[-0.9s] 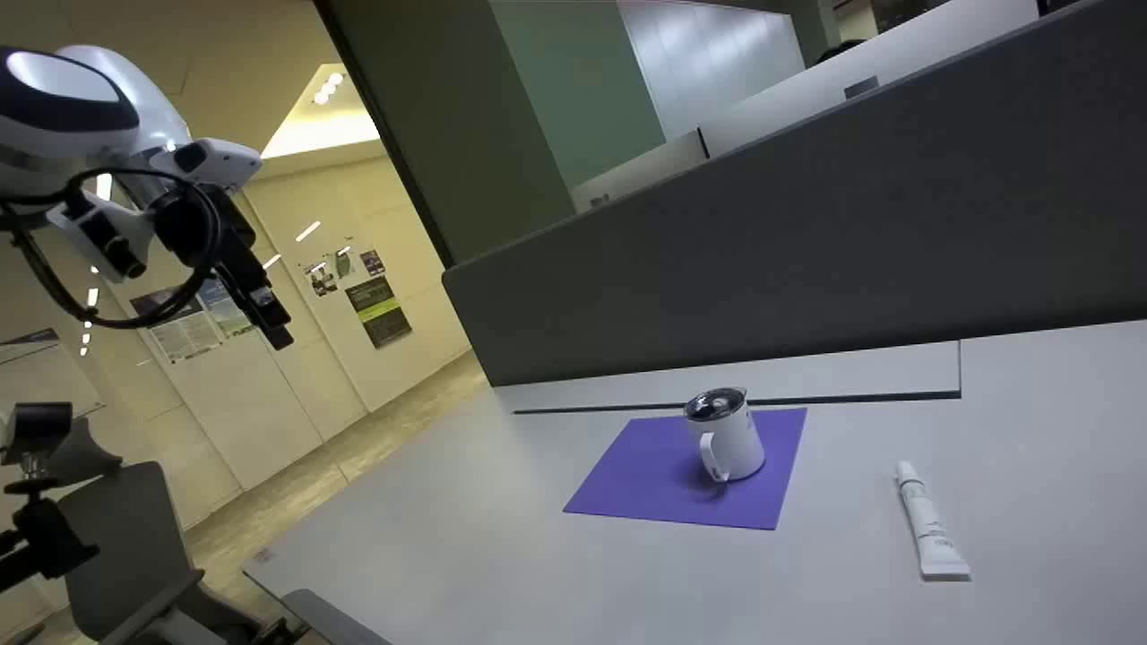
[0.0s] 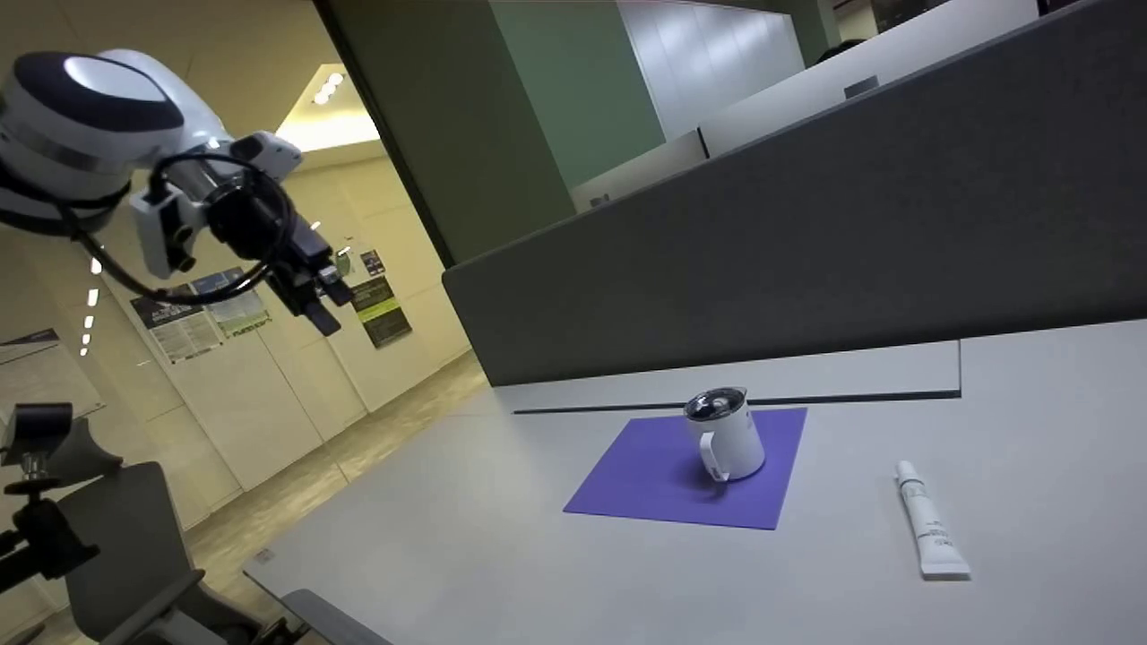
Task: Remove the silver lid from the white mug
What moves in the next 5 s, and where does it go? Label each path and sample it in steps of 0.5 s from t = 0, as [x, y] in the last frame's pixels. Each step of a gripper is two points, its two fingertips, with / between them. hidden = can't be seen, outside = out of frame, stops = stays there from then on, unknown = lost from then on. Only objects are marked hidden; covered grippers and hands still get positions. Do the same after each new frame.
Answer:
gripper: [345, 301]/[332, 329] [509, 321]/[483, 344] [626, 335]/[621, 340] [631, 334]/[630, 335] [659, 337]/[659, 338] [693, 376]/[693, 377] [702, 395]/[702, 396] [703, 397]/[702, 397] [704, 402]/[703, 402] [705, 404]/[705, 405] [721, 403]/[720, 403]

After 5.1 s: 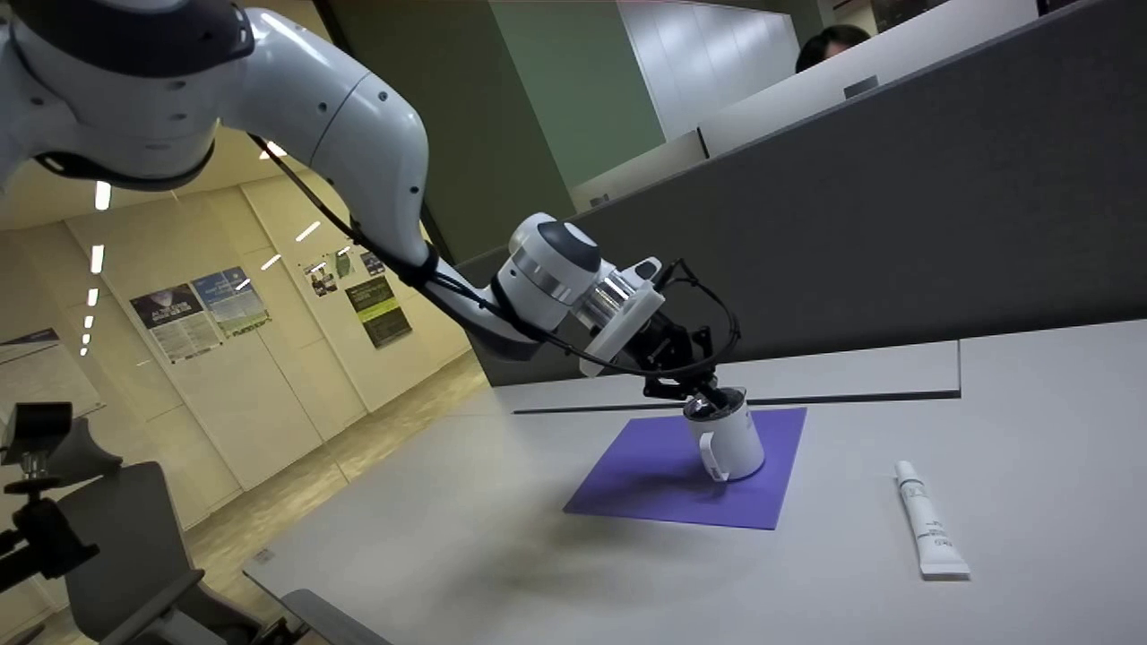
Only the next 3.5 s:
gripper: [724, 402]/[723, 402] [703, 388]/[703, 388] [699, 409]/[699, 409] [704, 411]/[704, 412] [718, 406]/[717, 406] [693, 341]/[692, 341] [682, 273]/[654, 292] unknown

